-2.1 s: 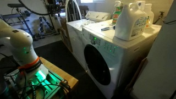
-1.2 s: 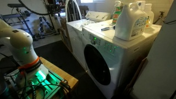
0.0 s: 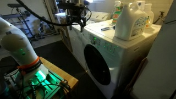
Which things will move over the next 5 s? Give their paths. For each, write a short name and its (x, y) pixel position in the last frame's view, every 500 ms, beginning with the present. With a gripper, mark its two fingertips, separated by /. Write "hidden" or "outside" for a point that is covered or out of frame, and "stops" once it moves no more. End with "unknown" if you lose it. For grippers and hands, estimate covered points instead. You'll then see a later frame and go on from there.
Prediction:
gripper: (81, 32)/(71, 30) (88, 42)/(77, 40) (88, 42)/(78, 40) (98, 49)/(87, 47) (100, 55)/(90, 53) (100, 55)/(89, 53) (102, 55)/(96, 54) (103, 54)/(102, 54) (105, 54)/(105, 54) (105, 55)/(105, 55) (106, 55)/(106, 55)

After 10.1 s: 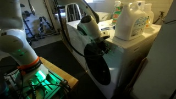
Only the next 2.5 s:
gripper: (106, 53)/(106, 53) (106, 53)/(106, 53) (106, 54)/(106, 54) (99, 64)/(98, 63) (99, 60)/(93, 57) (101, 47)/(94, 43)

